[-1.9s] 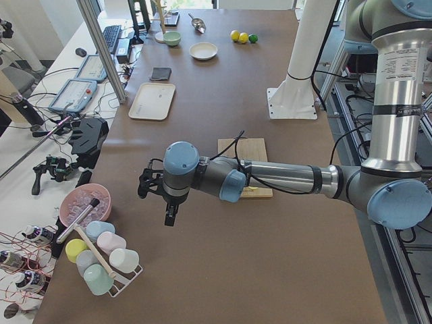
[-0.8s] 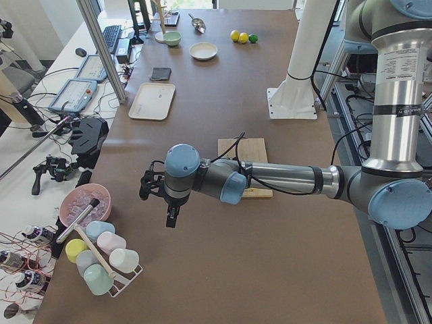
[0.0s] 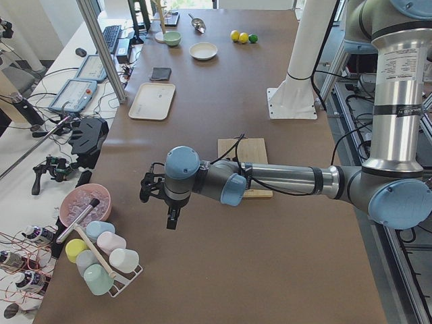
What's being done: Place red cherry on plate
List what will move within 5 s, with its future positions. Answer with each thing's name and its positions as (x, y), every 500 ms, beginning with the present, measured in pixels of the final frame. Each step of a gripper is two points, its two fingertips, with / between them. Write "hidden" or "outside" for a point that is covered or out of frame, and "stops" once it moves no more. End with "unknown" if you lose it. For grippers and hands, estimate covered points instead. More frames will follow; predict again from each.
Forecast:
robot's left gripper: (172, 224)/(177, 200) (172, 225)/(177, 201) (172, 225)/(177, 201) (172, 225)/(177, 201) (169, 221)/(174, 198) (156, 213)/(164, 191) (147, 211)/(155, 188) stops
robot's right gripper: (214, 5)/outside (214, 4)/outside (213, 3)/outside (211, 3)/outside (210, 4)/outside (207, 9)/(209, 4) (202, 25)/(203, 21) (200, 41)/(201, 35) (203, 47)/(204, 42) (203, 50)/(203, 47) (201, 50)/(201, 50)

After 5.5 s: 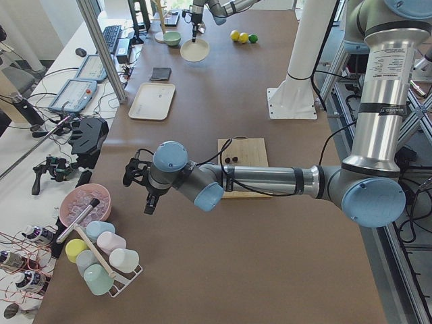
cream round plate: (194, 50) (191, 61) (188, 72) (195, 85) (202, 98) (205, 103) stops
robot's left gripper: (149, 208)/(156, 186) (149, 209)/(156, 186) (149, 210)/(156, 187) (148, 210)/(156, 187) (148, 209)/(155, 186) (147, 206)/(154, 184) (153, 183)/(157, 161) (183, 157)/(182, 139) (213, 150)/(210, 135) (223, 154)/(219, 141) (225, 160)/(223, 150)
robot's right gripper: (195, 45)/(195, 44) (188, 44)/(188, 44) (188, 68)/(188, 68) (197, 87)/(197, 87) (204, 94)/(205, 94) (205, 95)/(206, 93) (199, 86)/(201, 83) (189, 72)/(192, 70) (184, 64)/(187, 62) stops

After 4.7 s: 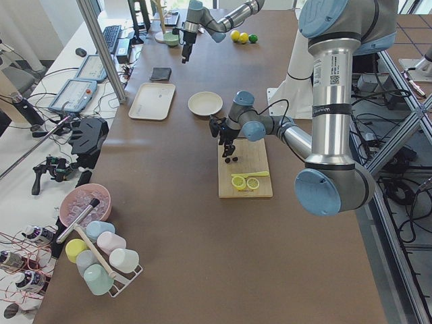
pair of dark red cherries: (231, 159) (231, 159) (231, 159) (227, 158) (223, 157) (216, 146) (206, 118) (208, 111) (211, 103) stops
robot's left gripper: (224, 157)/(220, 145) (227, 161)/(224, 151) (229, 164)/(226, 155) (229, 162)/(228, 158) (227, 159)/(227, 158) (215, 147)/(215, 147) (204, 111)/(204, 110) (211, 99)/(211, 98) (212, 100)/(212, 99) (206, 102)/(205, 96) (190, 104)/(189, 92)

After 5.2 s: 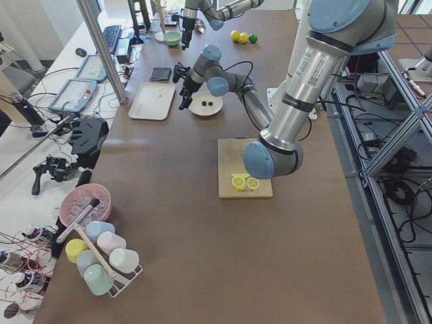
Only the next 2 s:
robot's left gripper: (180, 111)/(181, 98) (169, 140)/(169, 126) (159, 184)/(163, 167) (157, 217)/(162, 193) (160, 230)/(165, 205)
robot's right gripper: (185, 52)/(188, 50) (186, 39)/(188, 36) (191, 29)/(192, 23) (200, 15)/(200, 10) (205, 11)/(205, 6)

